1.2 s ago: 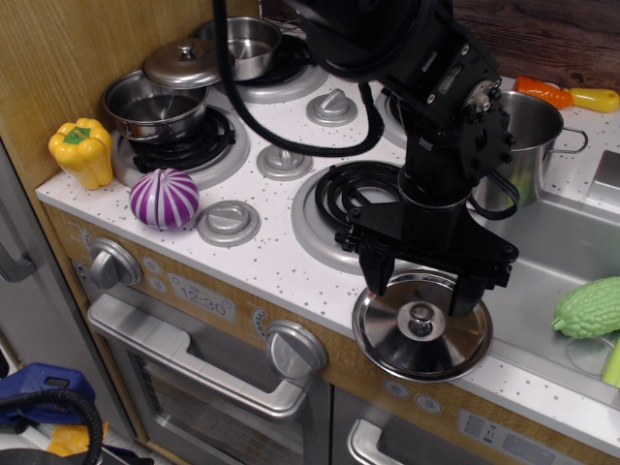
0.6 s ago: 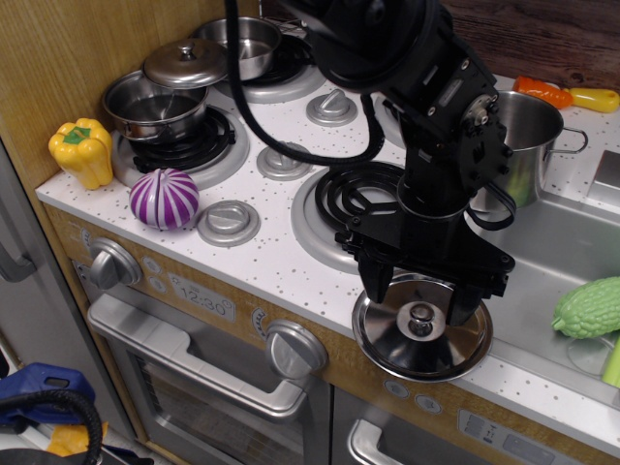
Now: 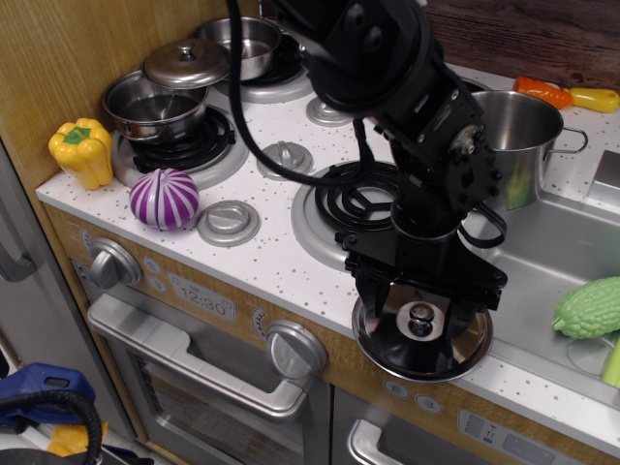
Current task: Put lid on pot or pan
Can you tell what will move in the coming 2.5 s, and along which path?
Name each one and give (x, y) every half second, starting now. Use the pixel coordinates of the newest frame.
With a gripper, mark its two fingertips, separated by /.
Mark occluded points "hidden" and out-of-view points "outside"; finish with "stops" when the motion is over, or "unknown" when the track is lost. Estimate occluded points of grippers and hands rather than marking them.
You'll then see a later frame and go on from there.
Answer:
large steel lid: (422, 325) (425, 315) (435, 265) (446, 215) (459, 167) (466, 131)
black robot gripper: (375, 318)/(449, 339) (398, 318)/(440, 330) (414, 269)/(448, 278) (429, 220)/(457, 226) (442, 171)/(468, 177) (450, 137)/(475, 142)

